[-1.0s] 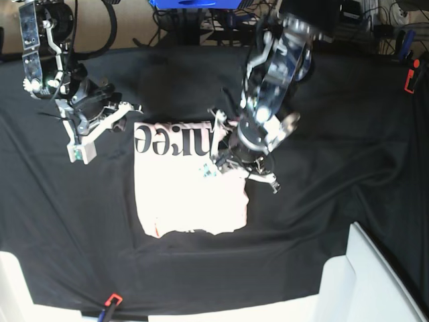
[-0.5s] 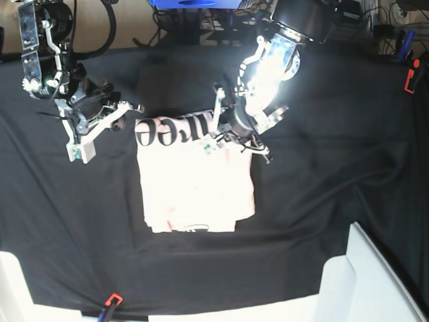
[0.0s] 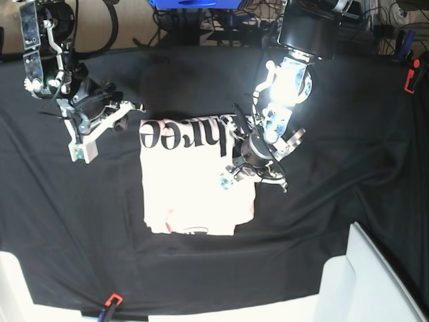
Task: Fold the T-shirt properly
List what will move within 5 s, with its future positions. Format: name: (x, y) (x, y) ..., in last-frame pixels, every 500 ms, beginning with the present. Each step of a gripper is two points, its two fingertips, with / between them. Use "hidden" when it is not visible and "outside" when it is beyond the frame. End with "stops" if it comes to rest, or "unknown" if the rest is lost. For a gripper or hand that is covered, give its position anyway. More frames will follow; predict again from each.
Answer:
robot's left gripper: (243, 165)/(242, 165) (289, 201)/(261, 191) (273, 197)/(245, 196) (275, 190)/(244, 191) (263, 198)/(233, 204) (252, 201)/(222, 211) (240, 205)/(240, 205) (237, 217)/(237, 217) (216, 216)/(215, 216) (232, 214)/(226, 214) (240, 232)/(218, 235)

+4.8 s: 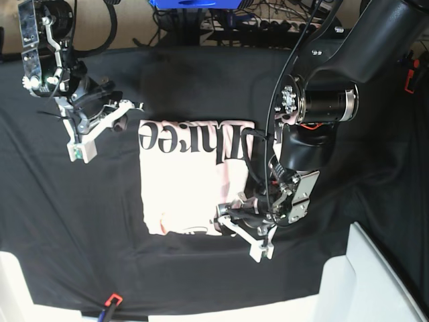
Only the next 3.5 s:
robot's left gripper: (237, 219)/(216, 222) (245, 233)/(223, 234) (251, 198)/(250, 198) (295, 159)/(294, 159) (318, 120)/(318, 120) (344, 79)/(344, 78) (343, 16)/(343, 16) (288, 6)/(287, 6)
robot's right gripper: (124, 124)/(124, 124) (125, 124)/(124, 124) (145, 118)/(144, 118) (174, 127)/(174, 127) (108, 125)/(107, 125) (113, 63)/(112, 64) (104, 3)/(104, 3) outside

